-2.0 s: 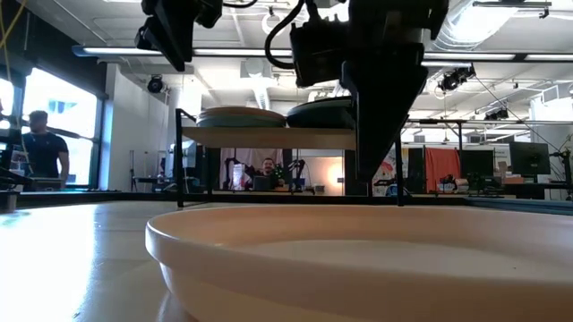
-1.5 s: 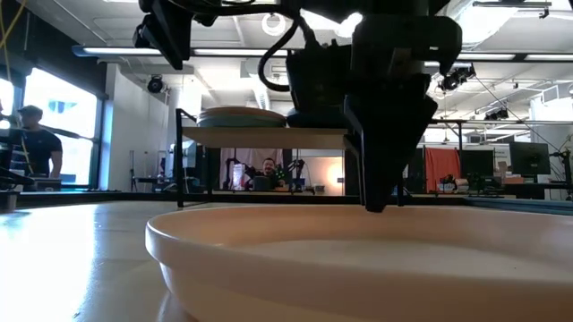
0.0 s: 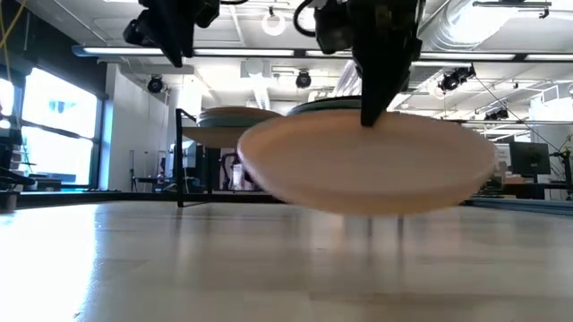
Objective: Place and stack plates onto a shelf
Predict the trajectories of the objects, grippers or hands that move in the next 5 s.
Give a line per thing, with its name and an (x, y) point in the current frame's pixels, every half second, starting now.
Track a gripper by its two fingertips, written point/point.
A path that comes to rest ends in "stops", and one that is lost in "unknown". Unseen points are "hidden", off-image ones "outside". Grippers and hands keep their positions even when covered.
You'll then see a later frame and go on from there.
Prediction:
peach plate: (368, 162) (331, 106) (314, 98) (303, 89) (296, 82) (296, 80) (294, 78) (285, 68) (258, 56) (241, 67) (243, 81)
robot's left gripper: (179, 67)/(187, 60) (215, 64)/(224, 56) (236, 56)/(245, 48) (239, 66)/(248, 59) (243, 80)/(252, 74) (248, 77)/(248, 76) (249, 77)/(249, 77) (243, 77)/(244, 77) (220, 63)/(220, 63) (206, 72)/(206, 72) (206, 90)/(206, 90)
robot's right gripper: (366, 128)/(366, 128) (355, 95)/(355, 95) (346, 90)/(346, 90) (335, 82)/(335, 82) (331, 79)/(331, 79) (332, 78)/(332, 78) (331, 77)/(332, 78) (324, 62)/(332, 74) (326, 37)/(335, 48) (329, 42)/(337, 53) (330, 43)/(339, 54)

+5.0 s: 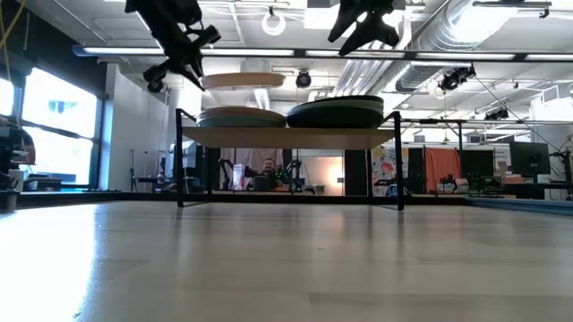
peach plate: (243, 81) (242, 90) (241, 98) (241, 106) (241, 107) (241, 108) stops
robot's left gripper: (206, 90)/(206, 90) (203, 104)/(204, 104) (207, 109)/(207, 109) (203, 111)/(209, 107) (204, 107)/(210, 103) (196, 109)/(202, 105) (194, 108)/(200, 104) (194, 109)/(200, 106) (199, 107)/(205, 104) (201, 106)/(204, 104) (202, 101)/(205, 98)
robot's right gripper: (330, 43)/(339, 54) (334, 45)/(343, 55) (338, 47)/(347, 57) stops

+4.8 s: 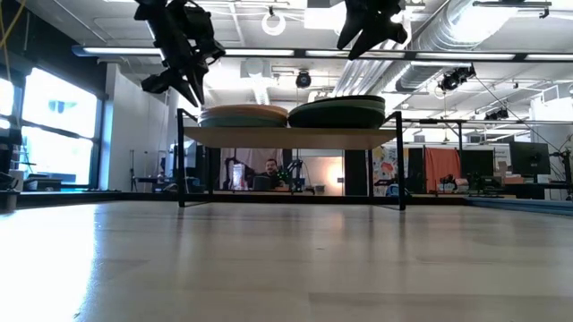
robot's left gripper: (197, 107)/(201, 105) (225, 97)/(228, 94) (242, 104)/(245, 102) (239, 122)/(242, 120) (232, 121)/(235, 119) (234, 95)/(235, 94) (214, 23)/(215, 22) outside (147, 45)/(147, 44) (145, 77)/(144, 76) (145, 112)/(145, 111)
robot's right gripper: (339, 50)/(348, 59) (336, 54)/(345, 62) (332, 68)/(342, 76) (332, 66)/(342, 74) (332, 66)/(342, 74) (332, 66)/(342, 74) (342, 57)/(349, 63) (372, 64)/(375, 74) (395, 76)/(394, 87) (399, 89)/(396, 99) (409, 105)/(406, 115)

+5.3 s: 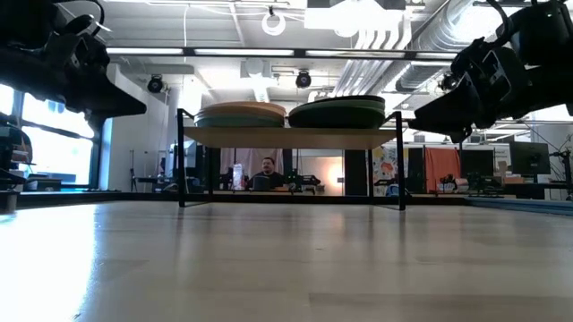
robot's left gripper: (146, 111)/(146, 110) (146, 113)/(146, 112) (146, 114)/(146, 113) (146, 114)/(146, 113) (146, 114)/(146, 113) (146, 112)/(145, 111) (136, 103)/(135, 102) stops
robot's right gripper: (414, 113)/(409, 122) (417, 117)/(413, 128) (419, 121)/(414, 133) (420, 126)/(416, 137) (420, 126)/(416, 137) (421, 113)/(416, 124) (434, 70)/(427, 85) (450, 32)/(440, 49) (454, 27)/(443, 45) (452, 33)/(442, 51) (452, 33)/(442, 51)

